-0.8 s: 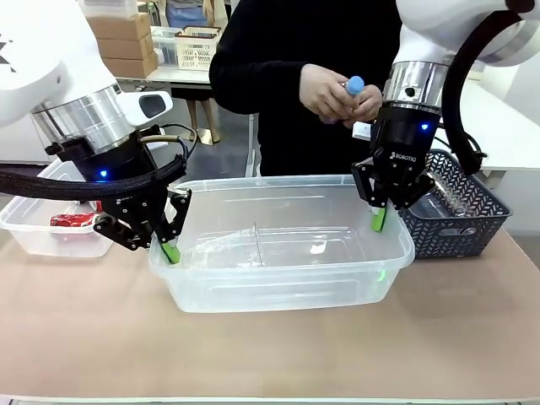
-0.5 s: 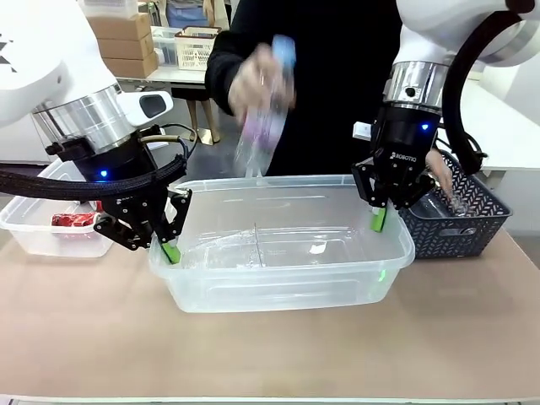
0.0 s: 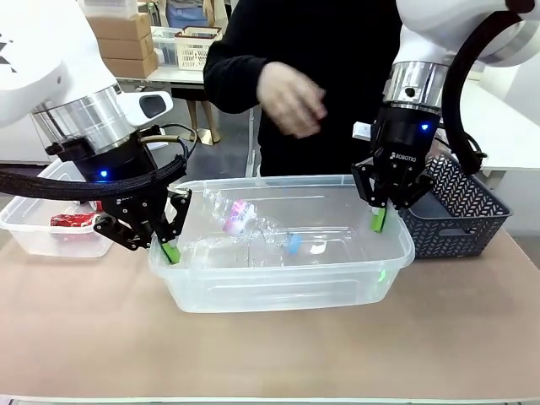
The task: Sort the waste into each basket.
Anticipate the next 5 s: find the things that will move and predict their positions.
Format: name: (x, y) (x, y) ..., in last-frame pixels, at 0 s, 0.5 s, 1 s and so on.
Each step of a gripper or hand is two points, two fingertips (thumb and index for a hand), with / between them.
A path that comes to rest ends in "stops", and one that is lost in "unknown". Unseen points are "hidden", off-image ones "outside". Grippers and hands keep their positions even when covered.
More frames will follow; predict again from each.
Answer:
large clear plastic bin: (282, 243) (282, 243) (282, 243) (282, 243) (282, 243) (279, 228) (277, 203) (276, 178) stops
plastic bottle with blue cap and pink label: (248, 221) (238, 240) (234, 235) (234, 234) (234, 234) (233, 220) (235, 196) (239, 173) stops
large clear unlabeled bottle: (403, 150) (271, 100) (300, 205) (307, 226) (307, 226) (305, 213) (301, 191) (296, 167) stops
clear plastic cup: (218, 255) (216, 256) (218, 258) (219, 258) (219, 258) (219, 243) (223, 217) (231, 190) stops
hand on the left: (323, 93)/(325, 116) (273, 69)/(251, 114) (297, 108)/(284, 127) (253, 125)/(255, 147) (212, 126)/(231, 161) (200, 122)/(224, 161) (202, 124)/(222, 159) (205, 130)/(221, 162) (206, 128)/(222, 160) (206, 128)/(222, 160) (208, 132)/(222, 159)
hand on the right: (423, 154)/(430, 164) (359, 94)/(343, 115) (362, 116)/(356, 138) (341, 121)/(332, 146) (334, 123)/(319, 163) (333, 128)/(317, 173) (332, 131)/(318, 171) (333, 131)/(321, 167) stops
robot's left gripper: (175, 260)/(173, 261) (175, 260)/(173, 261) (175, 260)/(173, 261) (175, 261)/(173, 261) (175, 261)/(173, 261) (175, 259)/(173, 260) (188, 190)/(186, 190) (196, 189)/(194, 189) (198, 188)/(196, 188) (198, 188)/(196, 188) (214, 174)/(178, 183)
robot's right gripper: (377, 231)/(375, 231) (377, 231)/(375, 231) (377, 231)/(375, 231) (377, 231)/(375, 231) (377, 231)/(375, 231) (376, 230)/(374, 230) (362, 178)/(360, 178) (353, 173)/(351, 173) (353, 174)/(352, 174) (353, 174)/(352, 174) (354, 164)/(341, 161)

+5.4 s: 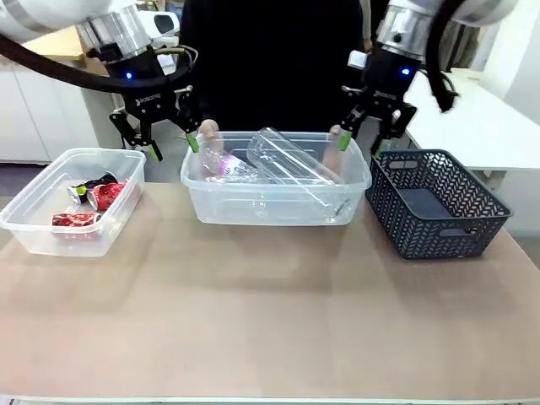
large clear plastic bin: (276, 177) (276, 178) (277, 179) (278, 176) (265, 170) (241, 163) (205, 180) (175, 206) stops
plastic bottle with blue cap and pink label: (239, 170) (239, 171) (240, 172) (241, 169) (240, 163) (235, 157) (217, 175) (200, 201) stops
large clear unlabeled bottle: (296, 168) (297, 169) (298, 171) (298, 168) (278, 163) (247, 157) (202, 177) (175, 205) stops
clear plastic cup: (231, 187) (232, 188) (233, 190) (235, 186) (227, 176) (213, 164) (192, 170) (179, 190) stops
hand on the left: (211, 136)/(222, 158) (211, 137)/(222, 159) (211, 137)/(223, 160) (215, 136)/(225, 158) (214, 133)/(217, 152) (209, 128)/(201, 144) (206, 141)/(191, 153) (205, 156)/(191, 170) (217, 158)/(206, 170) (227, 159)/(214, 169) (233, 161)/(220, 169)
hand on the right: (333, 133)/(323, 167) (334, 134)/(324, 168) (336, 136)/(325, 169) (334, 135)/(324, 167) (319, 136)/(310, 171) (295, 140)/(289, 182) (262, 155)/(255, 192) (279, 163)/(270, 177) (325, 154)/(317, 162) stops
robot's left gripper: (194, 151)/(161, 160) (192, 139)/(148, 152) (191, 137)/(147, 150) (190, 138)/(147, 150) (161, 168)/(108, 171) (152, 237)/(99, 232) (158, 223)/(120, 231) (31, 98)/(52, 167) outside/(11, 125) outside/(19, 131) outside/(17, 131)
robot's right gripper: (377, 155)/(338, 146) (390, 163)/(348, 153) (389, 160)/(347, 151) (389, 160)/(347, 150) (472, 187)/(417, 190) (516, 244)/(454, 255) (490, 232)/(445, 219) outside outside outside outside

